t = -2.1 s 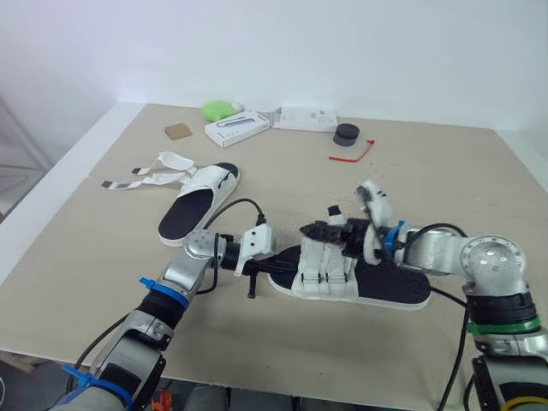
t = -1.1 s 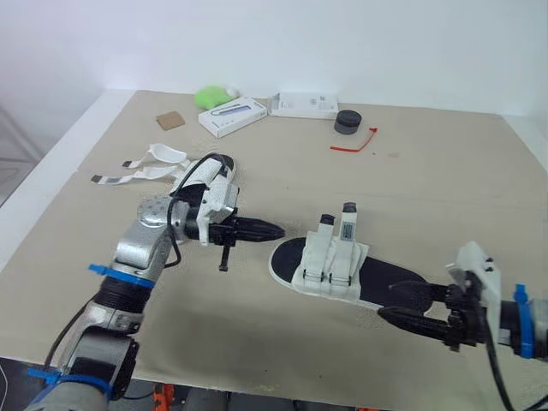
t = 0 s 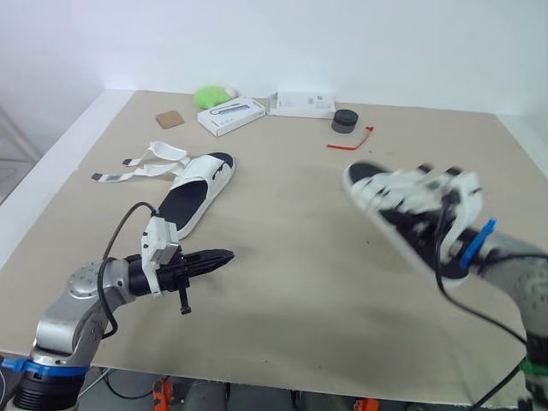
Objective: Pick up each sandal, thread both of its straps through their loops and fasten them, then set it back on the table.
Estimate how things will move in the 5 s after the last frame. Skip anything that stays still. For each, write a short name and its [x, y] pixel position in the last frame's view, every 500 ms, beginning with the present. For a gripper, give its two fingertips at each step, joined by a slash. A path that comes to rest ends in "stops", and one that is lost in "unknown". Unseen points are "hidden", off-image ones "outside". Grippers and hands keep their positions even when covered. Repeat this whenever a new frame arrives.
white and black sandal: [408, 215] [436, 215] [433, 214] [432, 214] [434, 215] [437, 216] [438, 217] [437, 214] stops
white and black sandal: [191, 191] [193, 191] [190, 192] [192, 190] [196, 188] [200, 187] [215, 188] [238, 208] [258, 242] [267, 260] [271, 267]
left gripper: [234, 255]/[233, 253] [228, 242]/[226, 240] [216, 231]/[214, 229] [202, 212]/[190, 207] [215, 200]/[203, 193] [228, 187]/[216, 179] [244, 187]/[232, 179] [258, 216]/[250, 206] [267, 261]/[265, 247] [270, 284]/[270, 268] [271, 292]/[272, 276]
right gripper: [383, 213]/[398, 200] [411, 204]/[427, 195] [408, 232]/[422, 228] [346, 223]/[366, 202] [348, 224]/[365, 207] [350, 224]/[364, 211] [349, 225]/[363, 214] [348, 230]/[358, 221] [331, 246]/[334, 241] [317, 259]/[320, 255] [312, 269]/[314, 265]

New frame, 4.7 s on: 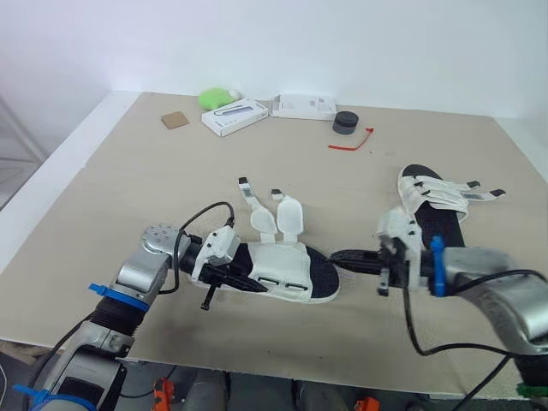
white and black sandal: [434, 211] [435, 212] [432, 210] [430, 211] [428, 212] [421, 213] [415, 213] stops
left gripper: [268, 290]/[269, 274] [273, 294]/[274, 277] [273, 283]/[274, 269] [277, 282]/[276, 268] [280, 280]/[279, 267] [275, 283]/[274, 269] [261, 273]/[260, 261] [234, 235]/[229, 231] [251, 202]/[238, 217] [252, 196]/[246, 204] [255, 176]/[253, 179]
right gripper: [328, 259]/[330, 255] [301, 276]/[302, 271] [296, 264]/[297, 259] [299, 265]/[300, 261] [302, 267]/[303, 263] [298, 270]/[298, 266] [294, 273]/[294, 269] stops

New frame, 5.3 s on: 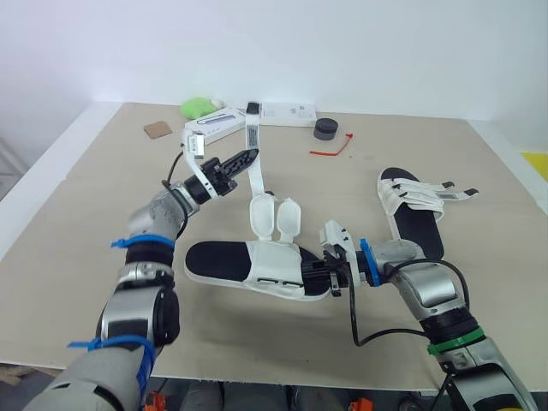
left gripper: [259, 150]/[257, 153] [276, 254]/[274, 248] [229, 341]/[242, 306] [244, 349]/[246, 320] [270, 324]/[264, 312] [277, 313]/[276, 311] [260, 242]/[259, 240] [268, 240]/[266, 237] [268, 236]/[267, 234] [266, 252]/[264, 249] [265, 267]/[264, 264]

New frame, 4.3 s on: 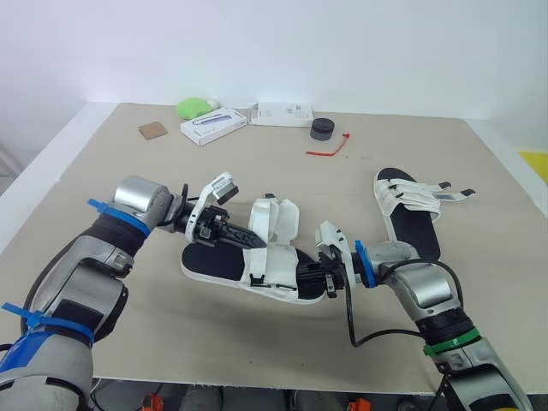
left gripper: [266, 246]/[265, 243] [266, 261]/[264, 258] [265, 276]/[263, 273] [264, 289]/[263, 285] [262, 293]/[263, 283] [255, 318]/[257, 297] [249, 334]/[250, 307] [251, 326]/[251, 300] [257, 320]/[256, 305] [241, 334]/[241, 331] [286, 246]/[285, 247]

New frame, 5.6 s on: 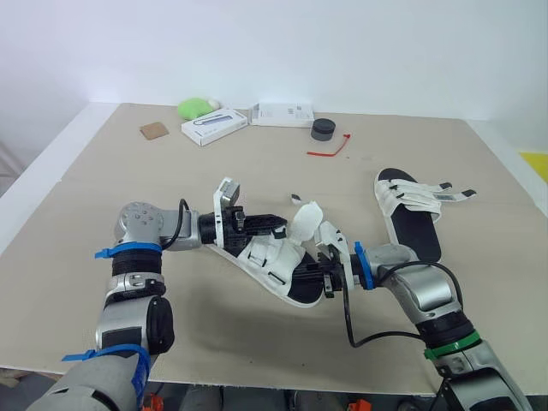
white and black sandal: [265, 259] [265, 259] [265, 259] [265, 259] [261, 262] [255, 266] [249, 270] stops
left gripper: [287, 221]/[285, 224] [298, 223]/[296, 226] [297, 213]/[293, 224] [295, 203]/[290, 221] [280, 225]/[275, 235] [255, 266]/[251, 261] [229, 301]/[228, 283] [202, 309]/[203, 292] [247, 202]/[244, 214] [280, 199]/[270, 216] [301, 186]/[294, 197]

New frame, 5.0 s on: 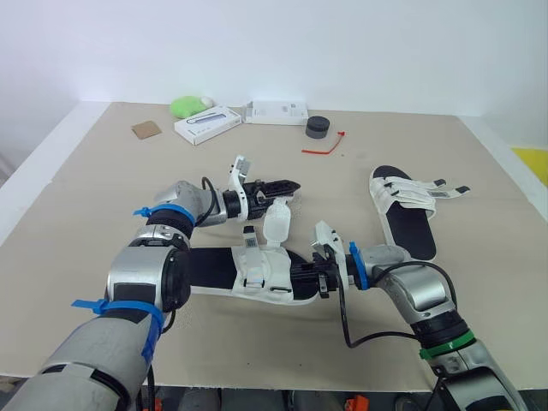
left gripper: [301, 186]/[294, 197] [291, 182]/[289, 184] [287, 223]/[286, 220] [283, 265]/[284, 256] [235, 333]/[253, 290] [267, 326]/[259, 312] [286, 316]/[282, 311] [284, 302]/[281, 299] [282, 303]/[279, 300] [277, 312]/[274, 308] [278, 311]/[275, 308]

